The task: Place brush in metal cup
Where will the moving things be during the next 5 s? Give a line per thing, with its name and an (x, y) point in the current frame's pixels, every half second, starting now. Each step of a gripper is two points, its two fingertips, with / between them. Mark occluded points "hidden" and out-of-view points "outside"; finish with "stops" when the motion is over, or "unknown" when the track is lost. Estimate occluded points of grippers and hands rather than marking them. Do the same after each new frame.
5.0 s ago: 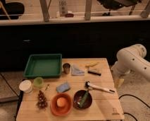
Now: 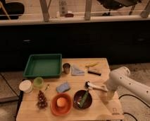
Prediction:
robot's right gripper: (109, 100)/(104, 85) (109, 100)/(104, 85) (109, 101)/(104, 86) (110, 101)/(105, 86) (111, 102)/(105, 87) (111, 102)/(105, 87) (111, 102)/(106, 87) stops

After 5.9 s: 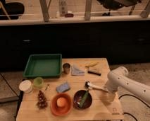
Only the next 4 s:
white dish brush: (98, 88) (98, 86) (97, 85) (96, 84) (95, 83) (95, 82) (94, 81) (93, 80) (92, 79)
robot's right gripper: (111, 102)/(106, 87) (107, 101)/(102, 86) (105, 97)/(101, 86) (103, 92)/(102, 90) (103, 90)/(102, 90) (103, 89)/(103, 88) (103, 85)/(103, 84) (100, 82)/(99, 81) (96, 80)/(96, 79)

